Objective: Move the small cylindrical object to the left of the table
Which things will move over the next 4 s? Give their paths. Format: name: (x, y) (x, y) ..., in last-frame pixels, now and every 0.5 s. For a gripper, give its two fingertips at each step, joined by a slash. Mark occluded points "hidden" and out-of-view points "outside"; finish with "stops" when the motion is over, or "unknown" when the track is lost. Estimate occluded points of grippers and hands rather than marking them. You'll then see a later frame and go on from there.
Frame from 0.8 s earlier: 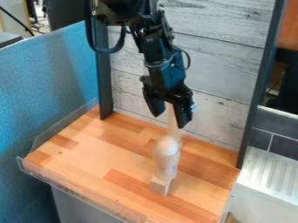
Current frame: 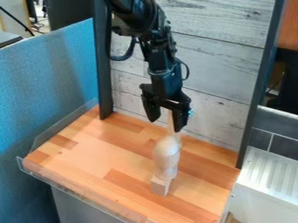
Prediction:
small wooden cylinder: (174, 106) (174, 106) (174, 106) (174, 106) (165, 106) (135, 100) (113, 128) (111, 137) (109, 142)
black robot gripper: (153, 121)/(177, 132) (155, 116)/(179, 127) (156, 111)/(181, 122) (164, 110)/(182, 116) (156, 111)/(173, 115) (127, 104)/(144, 109) (106, 132)/(122, 136) (101, 141)/(120, 146) (98, 146)/(119, 151)

